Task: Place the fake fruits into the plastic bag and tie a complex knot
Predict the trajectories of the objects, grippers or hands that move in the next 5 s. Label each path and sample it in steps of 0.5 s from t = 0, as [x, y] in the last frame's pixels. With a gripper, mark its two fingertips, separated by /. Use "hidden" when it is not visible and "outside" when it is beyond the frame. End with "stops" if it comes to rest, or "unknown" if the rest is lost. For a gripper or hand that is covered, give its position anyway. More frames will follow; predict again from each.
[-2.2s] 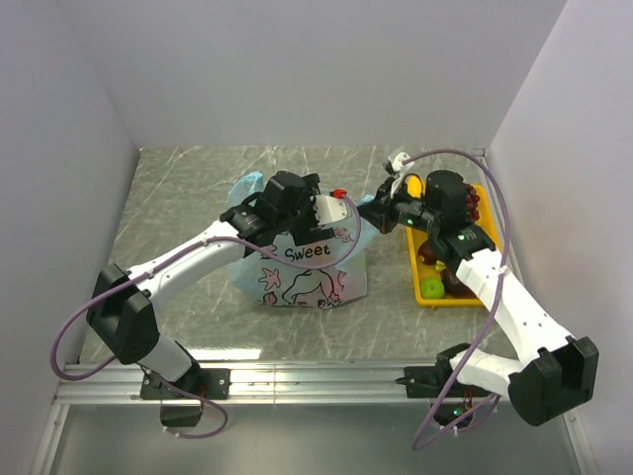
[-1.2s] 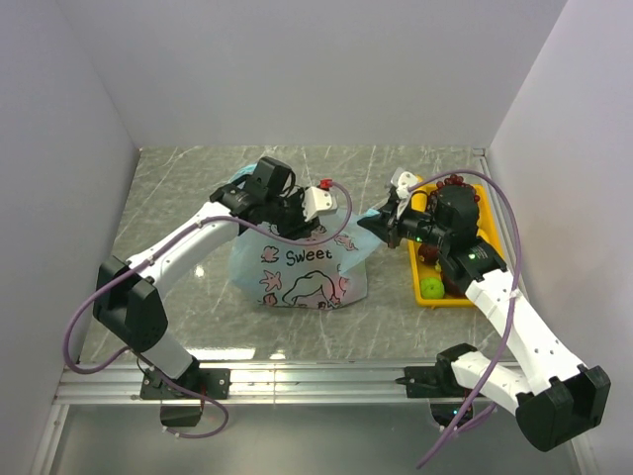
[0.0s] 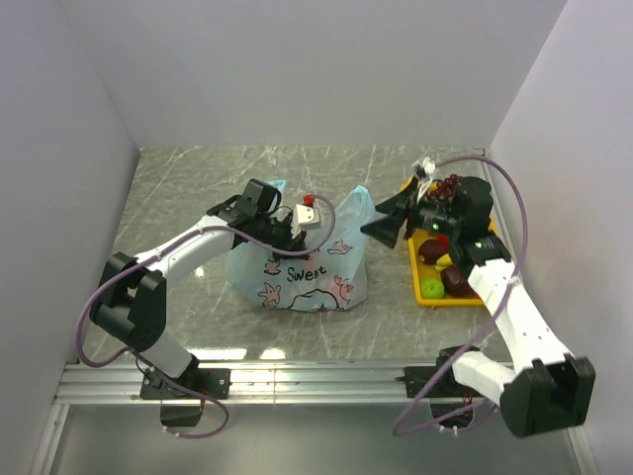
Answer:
robot's left gripper: [309, 257]/[309, 257] [309, 260]/[309, 260] [311, 261]/[311, 261] [306, 253]/[306, 260] [314, 223]/[325, 248] [334, 237]/[334, 237] [334, 243]/[334, 243] [315, 219]/[322, 234] [234, 198]/[260, 219] [246, 230]/[270, 243] [274, 252]/[274, 252]
robot's right gripper: [361, 226]/[375, 207] [353, 258]/[356, 227] [332, 251]/[331, 221] [336, 222]/[336, 222] [341, 225]/[341, 225] [338, 235]/[350, 214] [338, 252]/[344, 230] [334, 248]/[334, 248] [334, 256]/[334, 256] [335, 260]/[335, 260] [335, 251]/[335, 251]

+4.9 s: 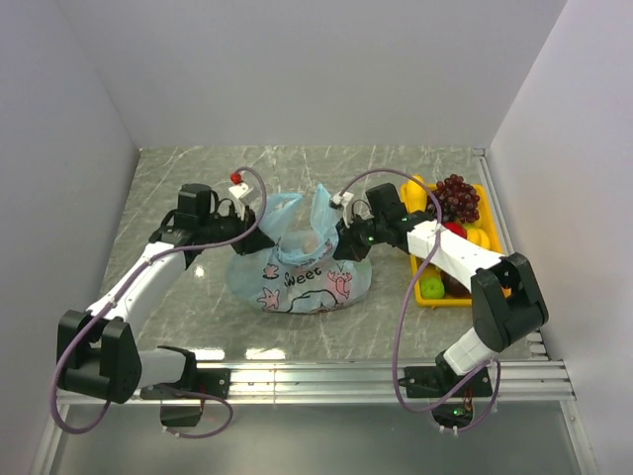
robot's left gripper: [273, 242]/[274, 243] [275, 281]/[275, 281] [275, 285]/[275, 285] [282, 285]/[282, 285] [287, 262]/[287, 275] [273, 246]/[280, 279] [286, 248]/[292, 273] [304, 250]/[304, 250] [298, 228]/[298, 228] [307, 225]/[307, 225] [289, 182]/[298, 200]
robot's right gripper: [334, 256]/[334, 256] [335, 247]/[335, 247] [321, 238]/[330, 236] [307, 243]/[307, 243] [311, 247]/[322, 237] [328, 238]/[338, 230] [325, 232]/[325, 232] [315, 236]/[315, 236] [316, 252]/[318, 245] [312, 249]/[314, 239] [313, 241]/[313, 241]

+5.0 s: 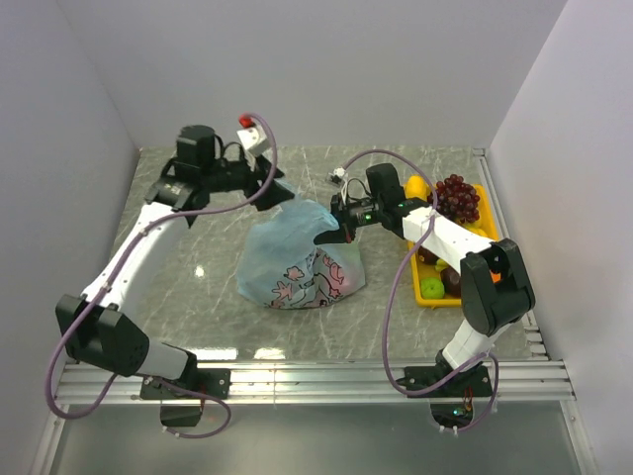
light blue printed plastic bag: [300, 258] [300, 258] [300, 256] [301, 256] [303, 256] [306, 255] [304, 253] [305, 252] [309, 247] [308, 248] [306, 254]
robot's left gripper: [285, 176]/[295, 195] [272, 180]/[286, 198] [283, 194]/[283, 194] [306, 238]/[306, 238] [313, 263]/[313, 263] [311, 251]/[311, 251] [314, 248]/[314, 248] [315, 252]/[315, 252] [312, 243]/[312, 243] [310, 241]/[310, 241] [304, 235]/[304, 235]
robot's right gripper: [313, 241]/[313, 241] [316, 245]/[316, 245] [315, 240]/[315, 240] [311, 233]/[311, 233] [314, 232]/[314, 232] [326, 234]/[333, 233] [341, 232]/[352, 215] [336, 210]/[336, 210] [338, 206]/[346, 196] [338, 226]/[341, 217] [323, 267]/[323, 267]

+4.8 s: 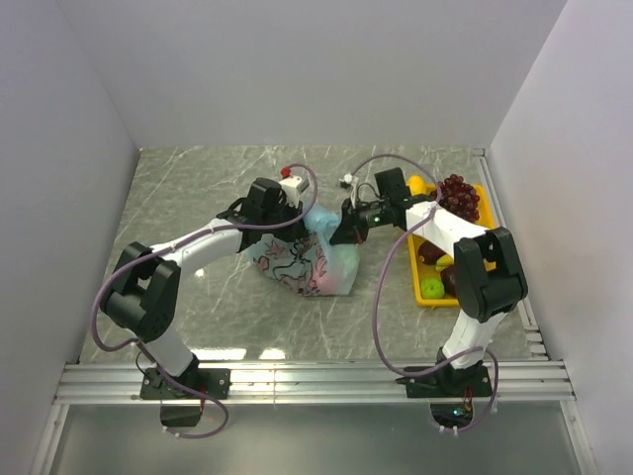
robot's left gripper: [307, 233]/[307, 233] [303, 241]/[303, 241] [303, 250]/[303, 250] [309, 244]/[309, 244] [333, 230]/[333, 230] [328, 239]/[328, 239] [332, 244]/[332, 244] [336, 237]/[336, 237] [336, 228]/[336, 228] [337, 224]/[337, 224] [341, 223]/[341, 223]
robot's right gripper: [329, 243]/[329, 243] [333, 248]/[336, 245] [327, 221]/[334, 219] [325, 250]/[337, 245] [314, 261]/[325, 256] [345, 234]/[353, 230] [316, 235]/[326, 235] [307, 230]/[315, 233] stops

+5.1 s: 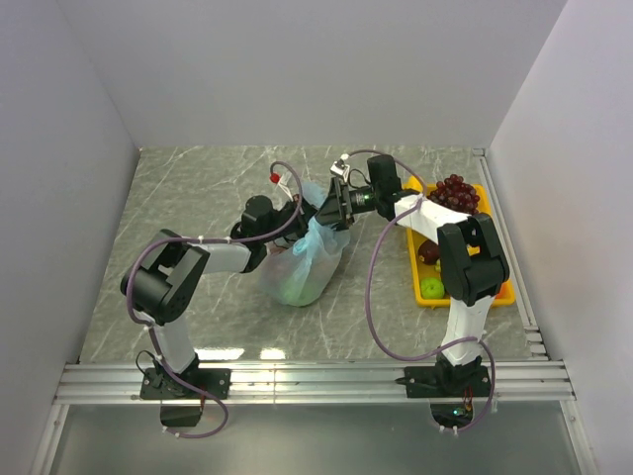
light blue printed plastic bag: [304, 249] [307, 249] [312, 250] [312, 251] [314, 254] stops
robot's left gripper: [340, 222]/[340, 222] [341, 222]/[341, 222] [343, 217]/[343, 217] [347, 224]/[347, 224] [349, 236]/[349, 236] [351, 238]/[351, 238] [352, 242]/[352, 242] [355, 243]/[355, 243] [355, 245]/[355, 245] [355, 246]/[355, 246] [345, 245]/[347, 246]
robot's right gripper: [308, 226]/[314, 232] [316, 230]/[325, 228] [337, 231]/[344, 233] [314, 231]/[320, 231] [332, 243]/[342, 240] [352, 236]/[356, 237] [339, 233]/[344, 234] [349, 243]/[355, 243] [348, 240]/[352, 239] [352, 246]/[352, 246] [354, 244]/[354, 244]

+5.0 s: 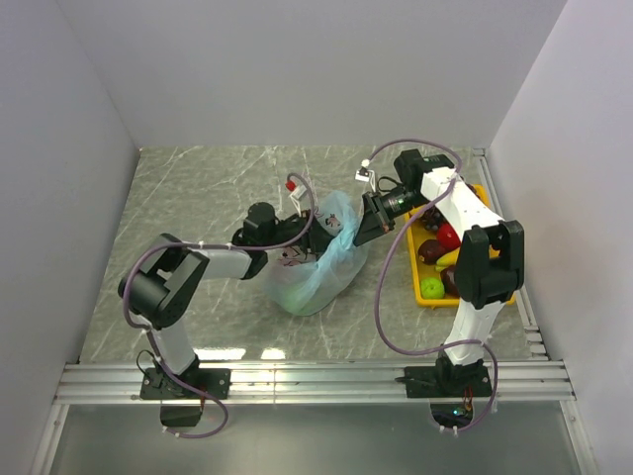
robot's left gripper: [343, 245]/[345, 245] [304, 239]/[309, 247] [310, 261]/[315, 278] [313, 260]/[313, 261] [297, 258]/[297, 258] [288, 252]/[293, 261] [296, 242]/[302, 255] [299, 247]/[299, 247] [262, 249]/[262, 249] [263, 245]/[268, 253] [271, 240]/[278, 260]
robot's right gripper: [354, 244]/[354, 244] [353, 243]/[353, 243] [347, 242]/[347, 242] [346, 243]/[346, 243] [360, 240]/[360, 240] [361, 242]/[361, 242] [359, 243]/[359, 243] [359, 240]/[359, 240] [375, 234]/[375, 234] [371, 238]/[377, 234] [367, 247]/[374, 238]

